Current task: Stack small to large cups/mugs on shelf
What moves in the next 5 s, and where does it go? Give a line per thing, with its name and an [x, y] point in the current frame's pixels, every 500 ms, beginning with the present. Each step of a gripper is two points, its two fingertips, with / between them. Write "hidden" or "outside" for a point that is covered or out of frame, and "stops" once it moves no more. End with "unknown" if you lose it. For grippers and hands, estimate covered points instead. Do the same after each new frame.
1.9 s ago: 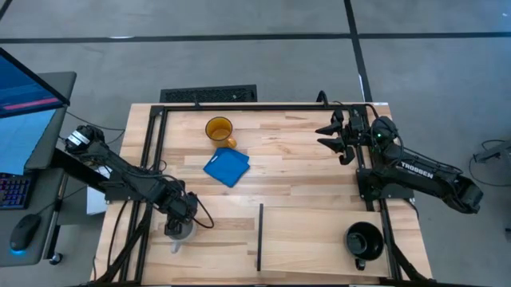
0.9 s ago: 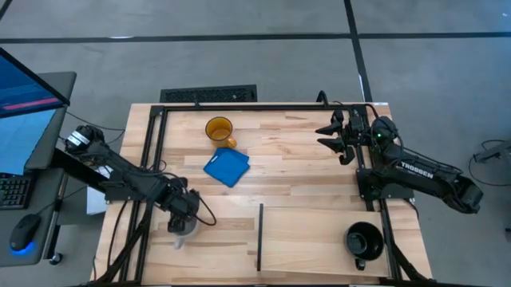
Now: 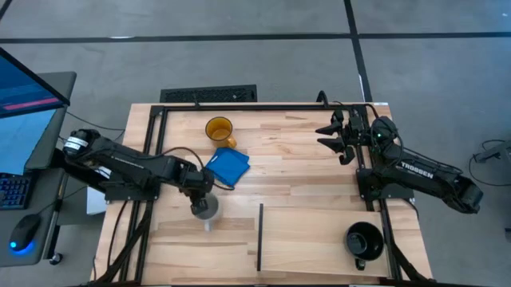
white mug: [208, 209] [213, 203] [226, 191] [236, 184] [252, 187] [266, 197] [275, 210] [279, 219] [282, 225] stops
robot's left gripper: [204, 196]/[204, 196] [212, 189]/[212, 189] [224, 179]/[224, 179] [228, 167]/[228, 167] [248, 169]/[248, 169] [263, 178]/[263, 178] [273, 196]/[273, 196] [276, 201]/[276, 201] [280, 210]/[280, 210] stops

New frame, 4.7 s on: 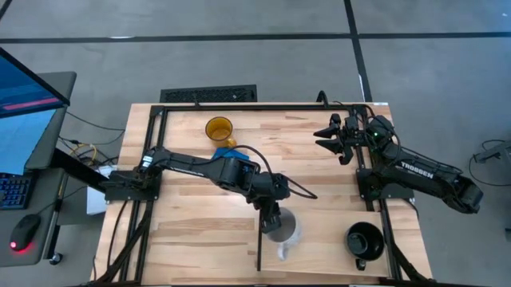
robot's left gripper: [280, 212]/[280, 213] [279, 213]/[279, 213] [279, 215]/[279, 215] [279, 217]/[279, 217] [280, 217]/[280, 218] [280, 217]/[281, 218] [280, 217]/[280, 219] [280, 215]/[281, 222] [285, 213]/[286, 220] [290, 209]/[290, 217] [299, 192]/[299, 200]

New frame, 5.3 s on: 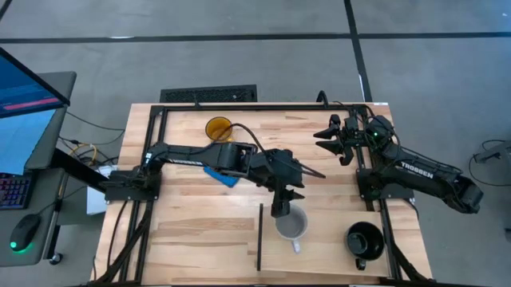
robot's left gripper: [304, 187]/[304, 196] [293, 155]/[294, 165] [282, 149]/[281, 160] [254, 141]/[254, 151] [223, 145]/[223, 154] [211, 150]/[211, 158] [208, 154]/[209, 161] [201, 154]/[202, 161] stops
robot's right gripper: [316, 142]/[314, 135] [321, 140]/[318, 132] [334, 136]/[328, 126] [338, 134]/[332, 125] [334, 133]/[328, 124] [328, 132]/[321, 124] [332, 142]/[323, 136] [315, 153]/[311, 148] [303, 187]/[300, 181] [297, 208]/[295, 200] [294, 206]/[294, 199]

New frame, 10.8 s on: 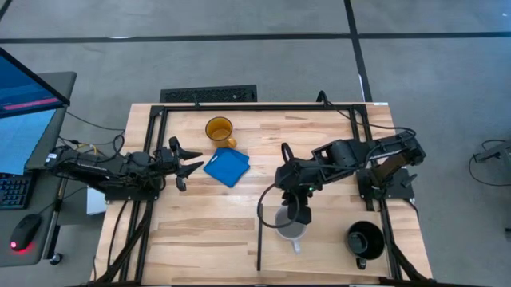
white mug: [291, 224] [291, 224] [291, 224] [291, 225] [291, 226] [291, 225] [290, 225] [300, 230] [309, 237] [313, 241] [315, 244]
robot's right gripper: [283, 206]/[283, 199] [286, 205]/[287, 199] [291, 210]/[291, 203] [292, 210]/[292, 204] [291, 209]/[291, 205] [291, 212]/[291, 208] [290, 209]/[290, 209] [300, 215]/[300, 215] [313, 222]/[313, 221] [317, 225]/[317, 225] [320, 226]/[320, 225]

